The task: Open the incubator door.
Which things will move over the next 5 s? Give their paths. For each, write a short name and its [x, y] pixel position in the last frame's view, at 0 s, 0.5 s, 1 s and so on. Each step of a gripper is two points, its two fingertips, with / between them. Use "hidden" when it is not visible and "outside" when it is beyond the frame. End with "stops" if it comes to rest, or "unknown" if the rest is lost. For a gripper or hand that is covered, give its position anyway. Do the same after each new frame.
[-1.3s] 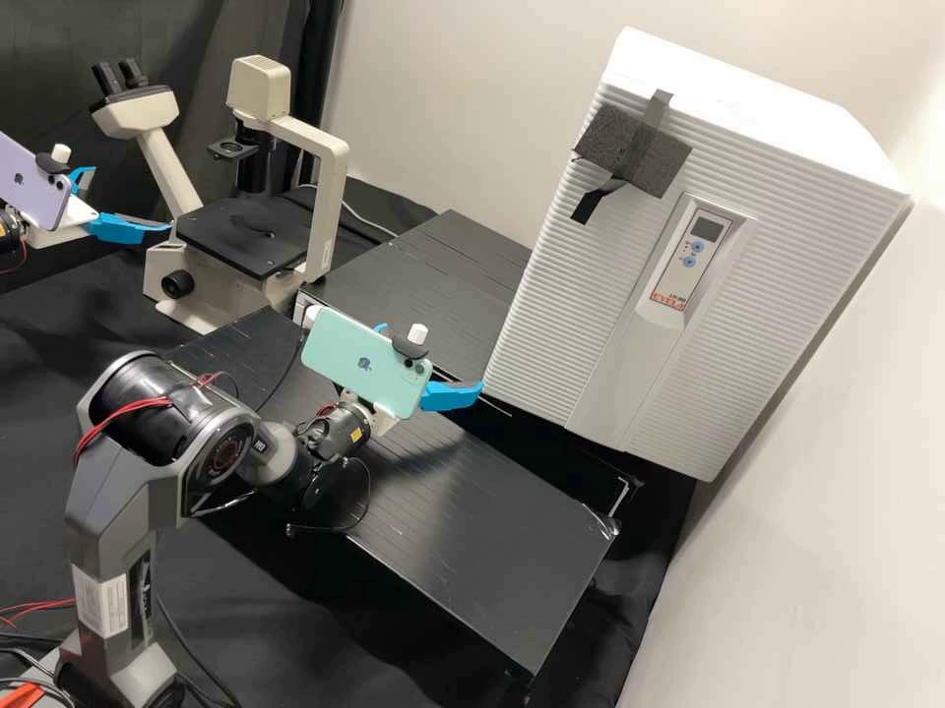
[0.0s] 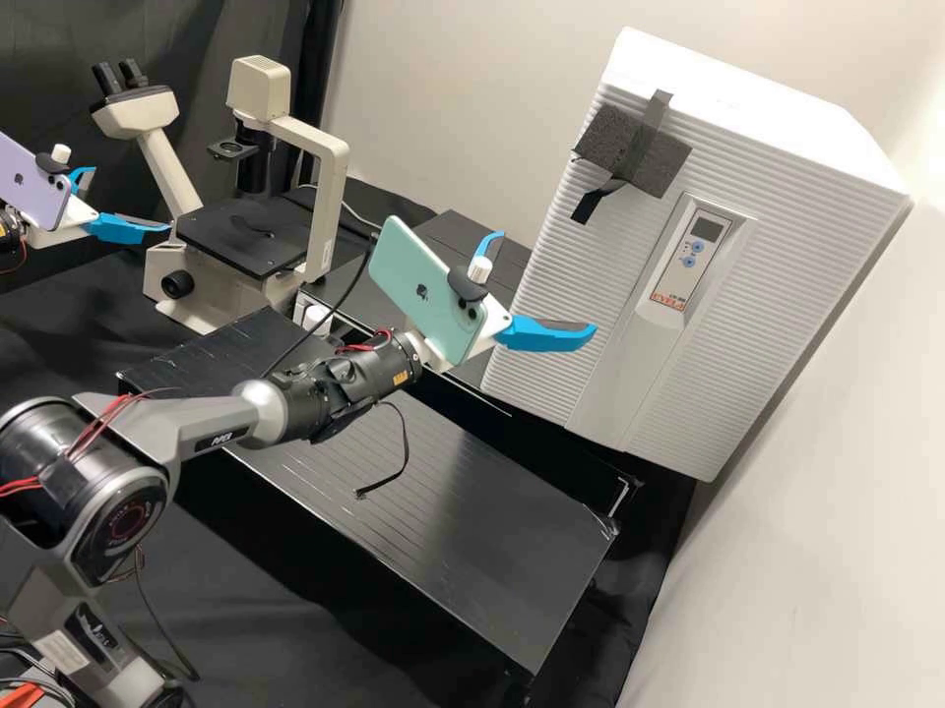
white ribbed incubator door: [676, 289] [676, 289] [676, 289] [676, 289] [676, 289] [676, 289] [676, 289] [676, 289] [677, 291] [679, 296] [688, 313]
robot's right gripper: [583, 336]/[491, 240] [597, 299]/[505, 208] [597, 310]/[507, 225] [593, 293]/[538, 241] [595, 296]/[541, 243] [593, 296]/[538, 244] [589, 291]/[533, 243] [590, 291]/[533, 244] [596, 293]/[537, 249] [597, 312]/[537, 263] [587, 372]/[531, 300]

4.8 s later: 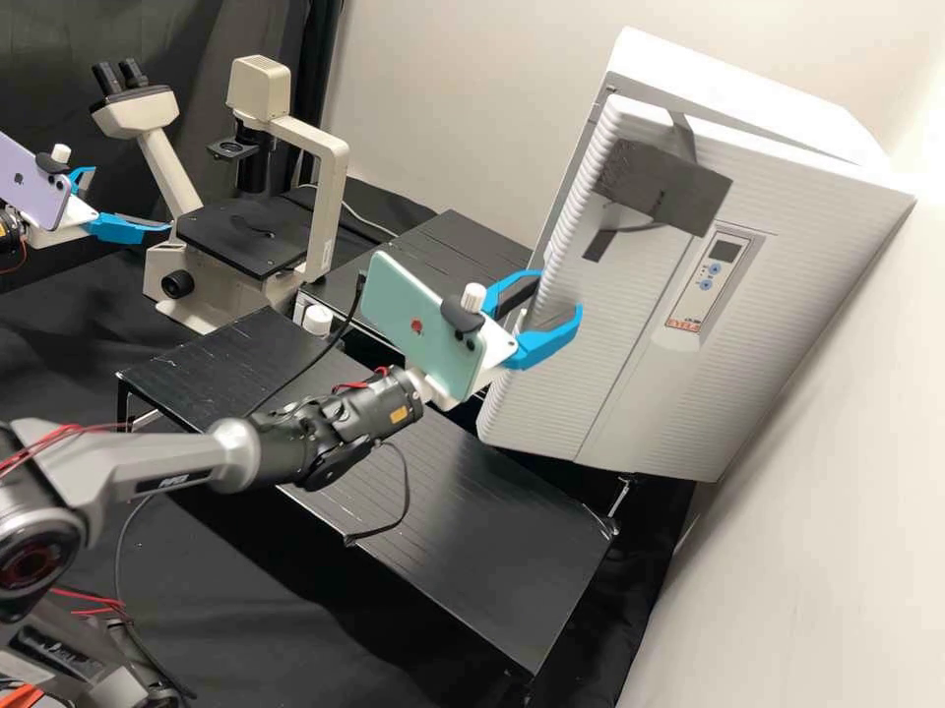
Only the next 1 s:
white ribbed incubator door: [681, 299] [706, 331] [712, 338]
robot's right gripper: [589, 340]/[529, 282] [588, 443]/[511, 302] [542, 432]/[457, 288]

